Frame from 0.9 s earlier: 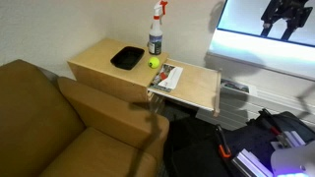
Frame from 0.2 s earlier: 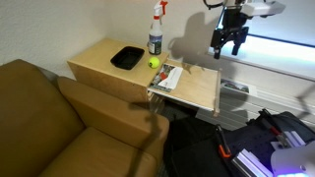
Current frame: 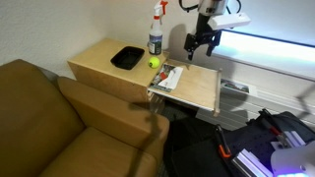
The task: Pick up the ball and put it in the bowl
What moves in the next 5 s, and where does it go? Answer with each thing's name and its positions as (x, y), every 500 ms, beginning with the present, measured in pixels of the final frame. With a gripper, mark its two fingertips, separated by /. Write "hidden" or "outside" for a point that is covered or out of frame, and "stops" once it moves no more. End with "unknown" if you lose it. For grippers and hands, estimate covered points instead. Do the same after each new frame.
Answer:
yellow tennis ball: (154, 62) (154, 62) (154, 62) (154, 62) (154, 62) (153, 61) (150, 58) (147, 55) (140, 47) (132, 39) (132, 48)
gripper: (208, 55)/(191, 59) (193, 54)/(176, 56) (176, 63)/(161, 64) (160, 56)/(146, 58) (161, 56)/(148, 58) (159, 58)/(146, 60) (157, 60)/(148, 61) (151, 52)/(142, 53) (137, 35)/(126, 35) (134, 32)/(123, 32) (139, 47)/(130, 48)

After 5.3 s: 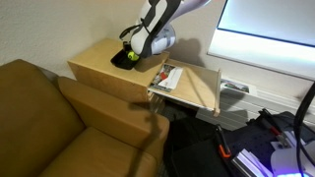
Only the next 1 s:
gripper: (136, 51)/(127, 53) (129, 46)/(120, 48) (134, 46)/(121, 48)

